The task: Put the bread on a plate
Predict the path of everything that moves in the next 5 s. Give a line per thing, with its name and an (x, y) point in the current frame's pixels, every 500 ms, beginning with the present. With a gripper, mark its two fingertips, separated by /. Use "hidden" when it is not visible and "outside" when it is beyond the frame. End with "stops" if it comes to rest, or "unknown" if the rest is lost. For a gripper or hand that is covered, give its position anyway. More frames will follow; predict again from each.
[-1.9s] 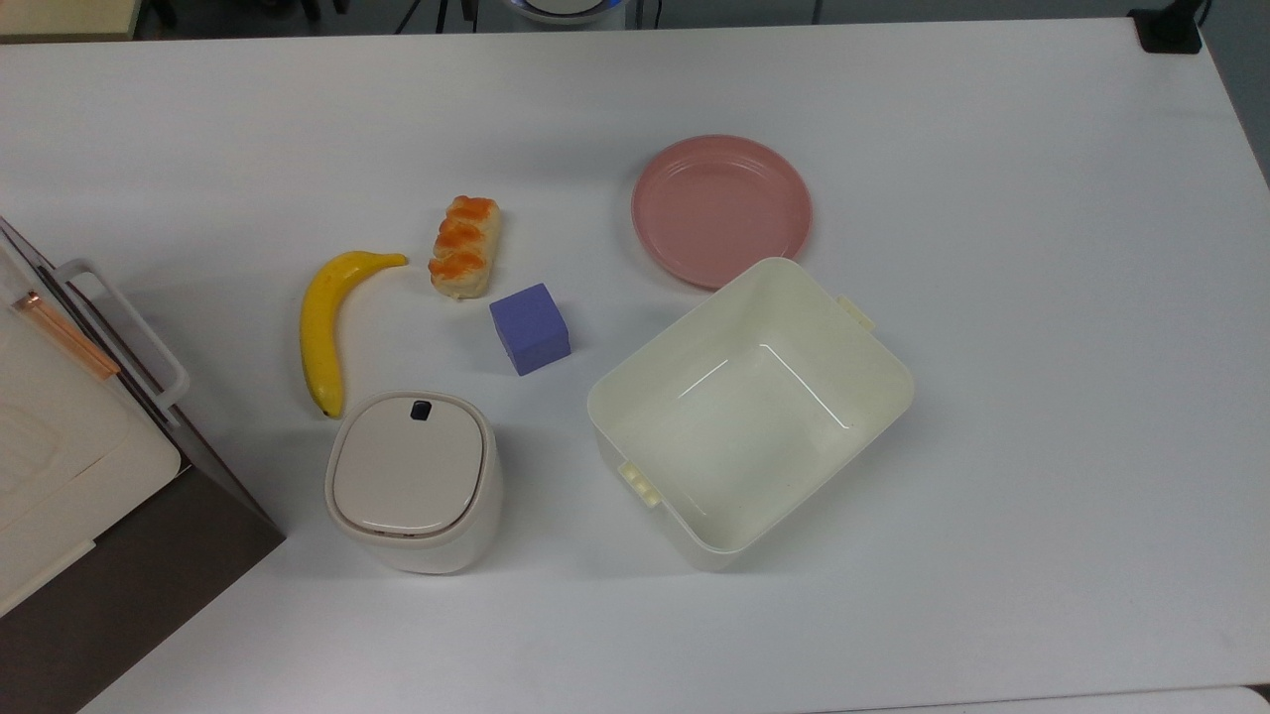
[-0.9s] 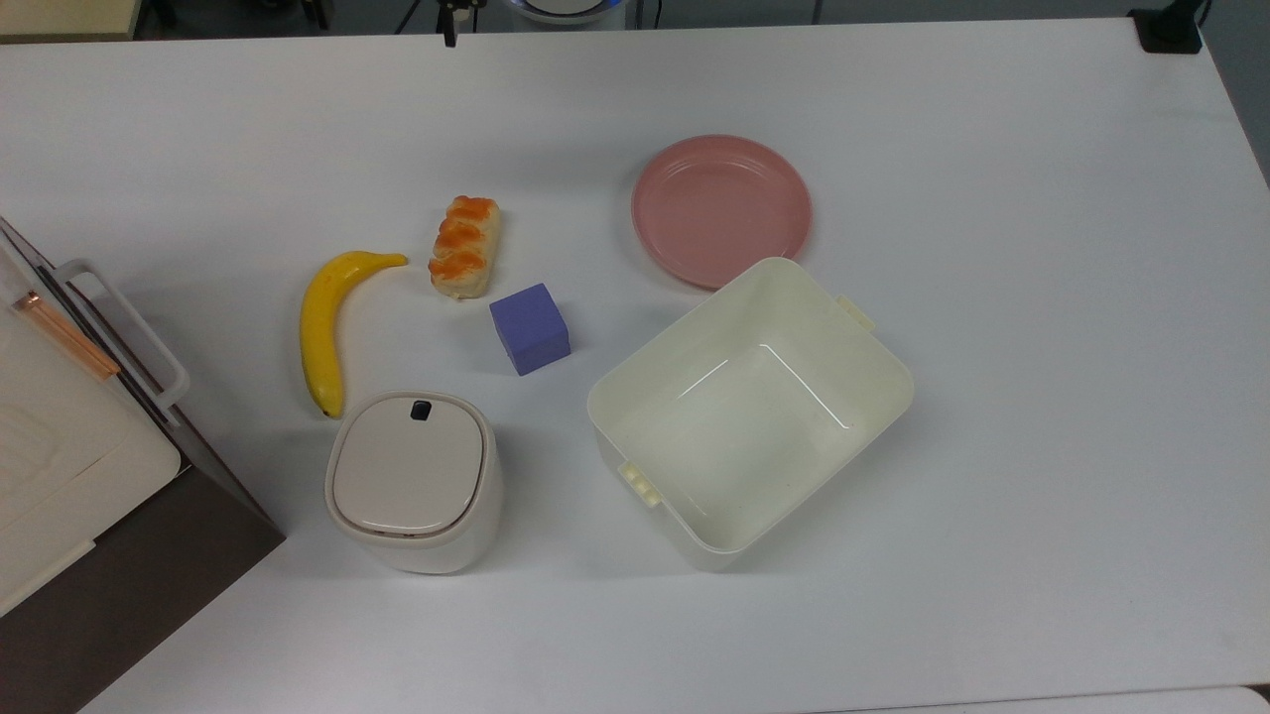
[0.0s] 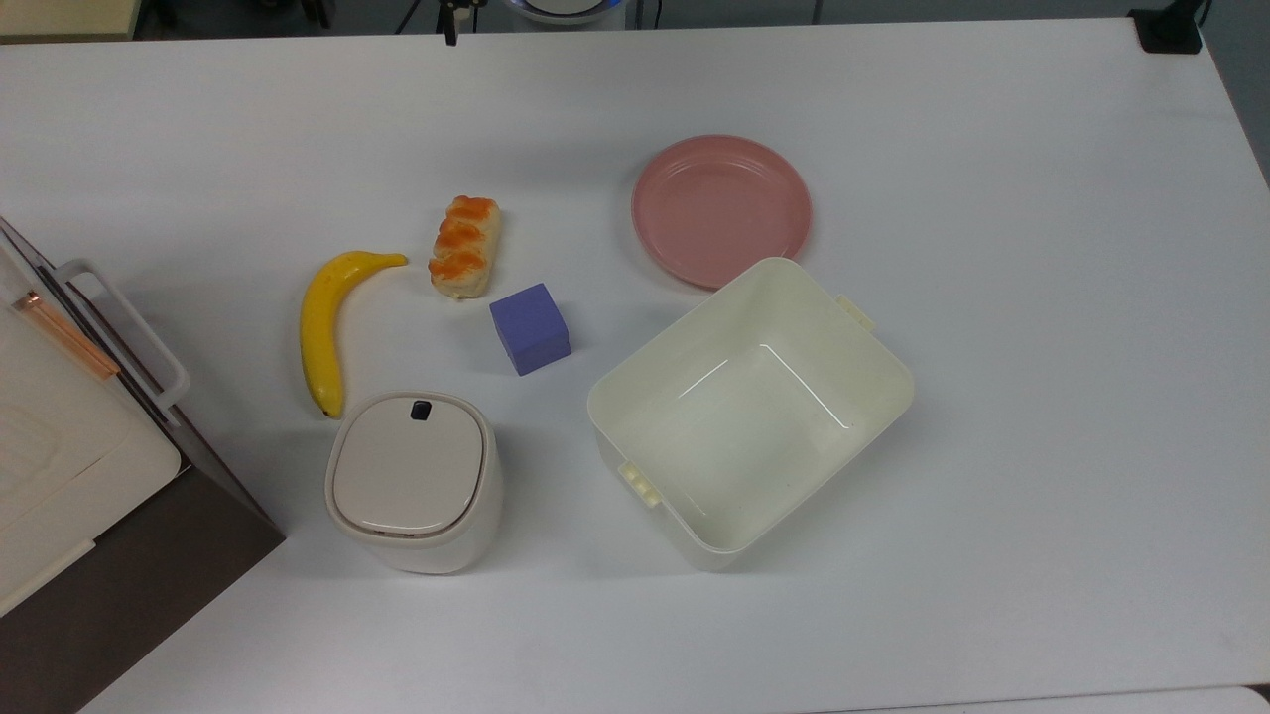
black two-finger gripper: (325, 26)/(450, 44) (327, 19)/(454, 35) (327, 18)/(454, 34) (342, 40)/(463, 56) (361, 100)/(472, 113) (375, 157)/(478, 167) (389, 212)/(485, 218) (402, 231)/(494, 235) (409, 236)/(490, 240) (421, 236)/(472, 239) (439, 223)/(469, 226)

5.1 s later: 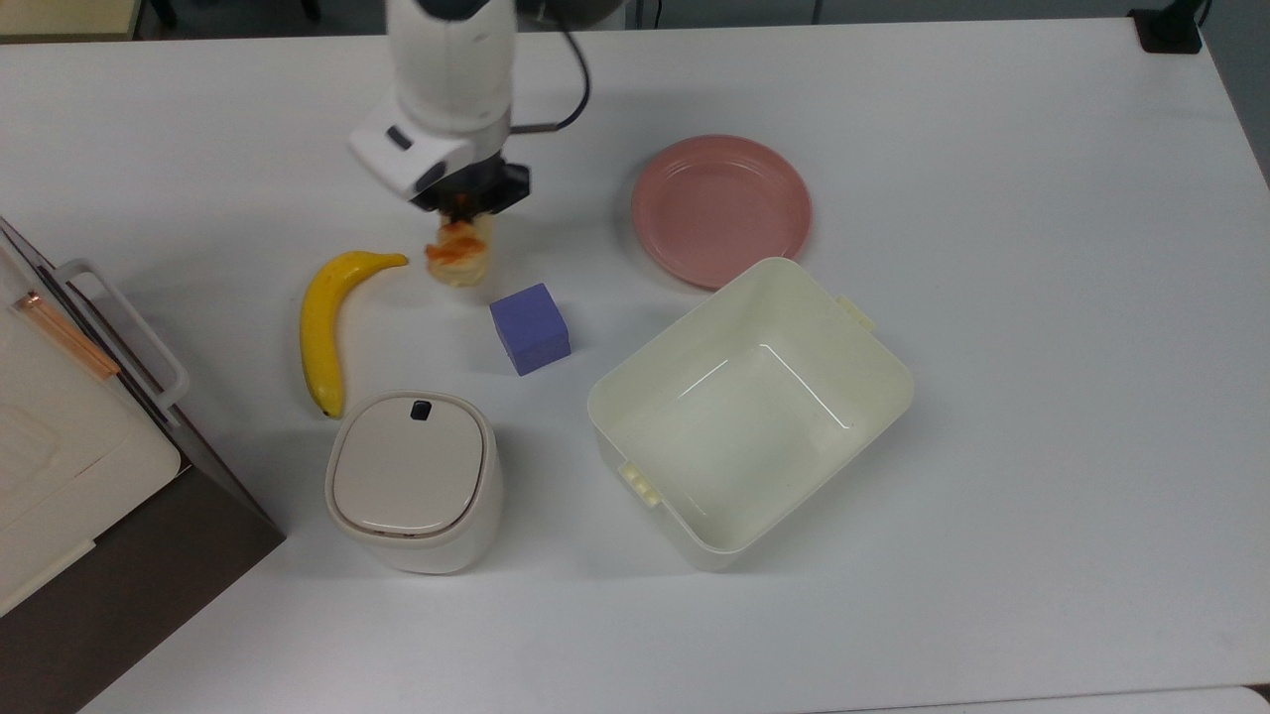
golden bread roll: (460, 236) (603, 206) (694, 183) (702, 190) (701, 199) (689, 206) stops
black two-finger gripper: (444, 216)/(474, 220) (587, 187)/(615, 188) (680, 166)/(708, 166) (688, 175)/(716, 174) (688, 185)/(721, 183) (663, 190)/(748, 184) (635, 169)/(729, 163) outside outside outside outside

